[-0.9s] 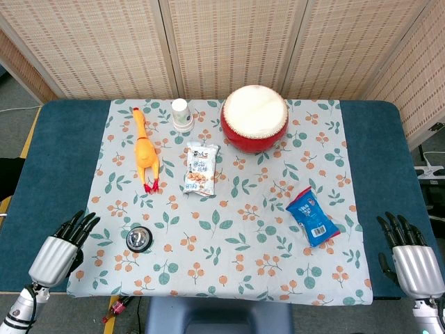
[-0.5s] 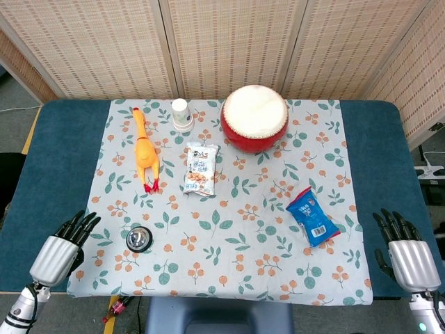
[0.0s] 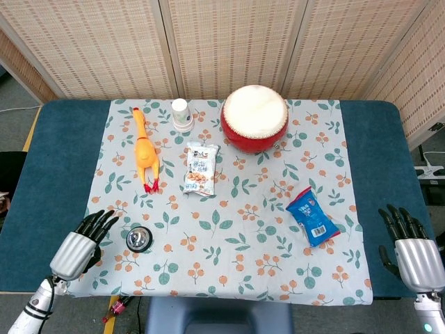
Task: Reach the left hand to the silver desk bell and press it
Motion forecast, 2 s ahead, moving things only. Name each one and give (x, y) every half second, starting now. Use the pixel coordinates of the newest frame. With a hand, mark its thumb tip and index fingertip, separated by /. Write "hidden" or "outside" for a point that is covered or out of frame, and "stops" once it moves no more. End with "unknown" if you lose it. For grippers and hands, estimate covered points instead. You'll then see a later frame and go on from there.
left robot hand: (97, 246)/(118, 218) (129, 250)/(148, 225) (138, 255)/(158, 232) (138, 254)/(158, 231) (114, 249)/(136, 223)

